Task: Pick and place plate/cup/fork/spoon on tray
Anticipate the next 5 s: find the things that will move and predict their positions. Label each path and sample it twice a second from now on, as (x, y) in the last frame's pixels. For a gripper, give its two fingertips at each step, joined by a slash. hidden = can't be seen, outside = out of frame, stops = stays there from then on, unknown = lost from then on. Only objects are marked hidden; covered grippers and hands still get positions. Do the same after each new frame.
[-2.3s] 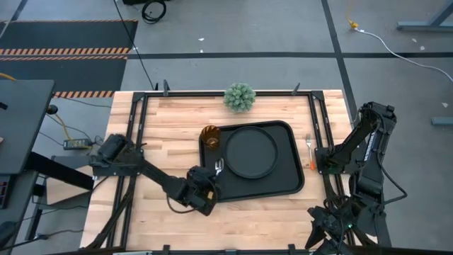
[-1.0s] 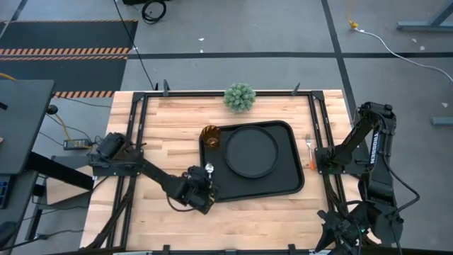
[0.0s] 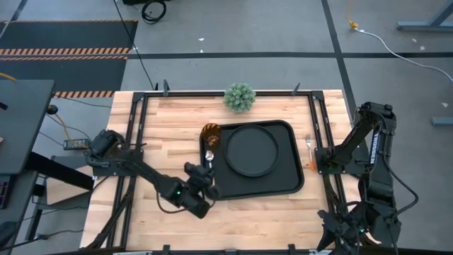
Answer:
robot's left gripper: (218, 166)/(218, 166) (232, 179)/(232, 179) (232, 179)/(232, 179) (236, 191)/(236, 191) (238, 195)/(238, 195) (233, 209)/(233, 210) (231, 201)/(231, 202) (235, 188)/(235, 188) (234, 193)/(235, 194) (226, 206)/(226, 206) (217, 179)/(217, 180)
robot's right gripper: outside/(318, 252) outside/(318, 253) outside/(319, 254) outside/(319, 254) outside/(319, 254) outside/(319, 254) outside/(319, 254) outside/(319, 254) outside/(319, 254) outside/(313, 250) outside/(298, 246)

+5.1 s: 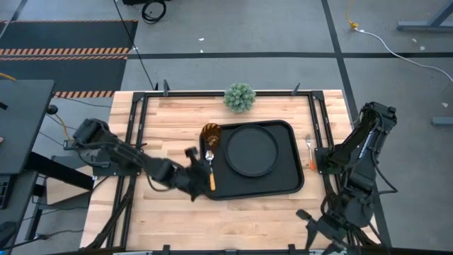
fork with red-orange handle: (310, 152) hidden hidden (310, 152) (310, 152) (310, 152) (309, 152) (304, 147) (300, 140) (302, 136) (304, 133)
robot's left gripper: (213, 168)/(213, 168) (220, 147)/(220, 147) (204, 134)/(205, 135) (197, 127)/(197, 128) (196, 110)/(197, 110) (194, 98)/(195, 98) (195, 100)/(196, 100) (197, 102)/(198, 102) (203, 106)/(203, 107) (205, 117)/(205, 118) (196, 126)/(196, 127)
robot's right gripper: outside/(305, 254) (292, 210)/(288, 202) (298, 162)/(303, 157) (299, 158)/(305, 154) (300, 151)/(308, 146) (304, 152)/(312, 147) (305, 151)/(311, 148) (307, 147)/(307, 147) (297, 136)/(298, 136) (301, 129)/(303, 129) (300, 131)/(306, 131)

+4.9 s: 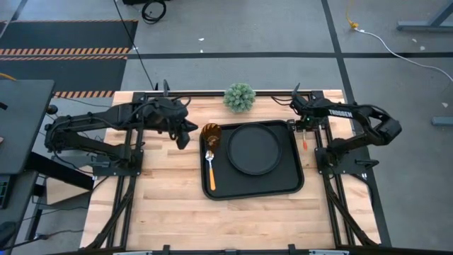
robot's left gripper: (198, 127)/(198, 127) (197, 122)/(197, 122) (199, 133)/(199, 133) (195, 114)/(195, 115) (183, 111)/(183, 111) (177, 112)/(177, 112) (166, 114)/(166, 114) (166, 109)/(166, 109) (168, 99)/(168, 99) (169, 98)/(169, 99) (157, 81)/(157, 82)
robot's right gripper: (300, 131)/(307, 131) (304, 130)/(307, 130) (305, 112)/(305, 112) (276, 104)/(276, 104) (247, 106)/(248, 106) (209, 150)/(209, 150) (219, 164)/(219, 164) (282, 126)/(289, 124) (303, 140)/(312, 137) (298, 130)/(306, 129) (299, 124)/(302, 123)

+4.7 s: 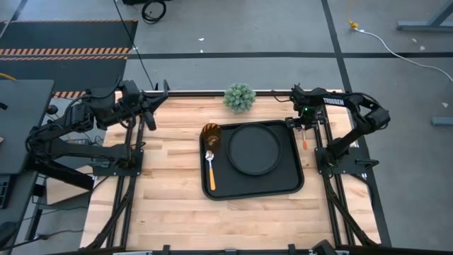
fork with red-orange handle: (304, 133) (301, 127) (300, 127) (300, 127) (300, 127) (299, 125) (297, 121) (293, 118) (290, 114) (282, 111) (267, 108)
robot's left gripper: (168, 96)/(168, 96) (155, 80)/(156, 81) stops
robot's right gripper: (299, 130)/(305, 130) (301, 124)/(301, 124) (297, 112)/(297, 112) (303, 120)/(304, 120) (301, 132)/(309, 132) (298, 125)/(303, 126) (296, 118)/(300, 119) (298, 119)/(300, 120) (300, 117)/(301, 117) (279, 101)/(279, 101) (264, 96)/(264, 96)

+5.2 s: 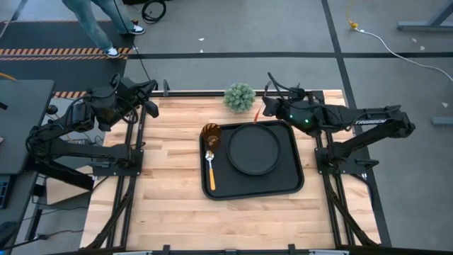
fork with red-orange handle: (261, 106) (255, 130) (249, 154) (243, 175) (234, 184) (226, 180) (221, 168) (221, 170) stops
robot's left gripper: (156, 80)/(156, 81) (156, 81)/(156, 81) (156, 80)/(156, 81) (155, 80)/(156, 80) (155, 80)/(156, 80) (155, 80)/(156, 80) (155, 80)/(156, 80) (155, 80)/(156, 80) (158, 81)/(159, 82) (160, 86)/(160, 86) (163, 92)/(163, 92)
robot's right gripper: (263, 97)/(264, 97) (251, 112)/(251, 112) (245, 150)/(245, 150) (242, 171)/(243, 171) (234, 188)/(235, 188) (226, 180)/(227, 180) (218, 161)/(218, 161) (218, 168)/(218, 168) (219, 172)/(223, 170) (247, 152)/(254, 148) (250, 165)/(252, 163)

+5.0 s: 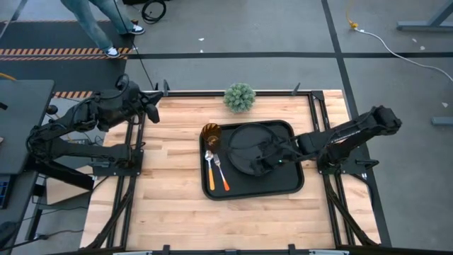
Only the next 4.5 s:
robot's left gripper: (163, 92)/(163, 92) (162, 93)/(163, 94) (167, 101)/(168, 101) (180, 118)/(180, 119) (192, 132)/(192, 132) (192, 137)/(192, 137) (193, 137)/(193, 137) (192, 138)/(192, 138) (192, 139)/(192, 140) (191, 134)/(191, 135)
robot's right gripper: (250, 165)/(252, 163) (251, 165)/(252, 164) (255, 165)/(255, 164) (268, 173)/(267, 171) (255, 169)/(254, 168) (280, 149)/(278, 148) (313, 147)/(311, 145) (312, 154)/(309, 153) (315, 139)/(313, 137) (299, 136)/(298, 134)

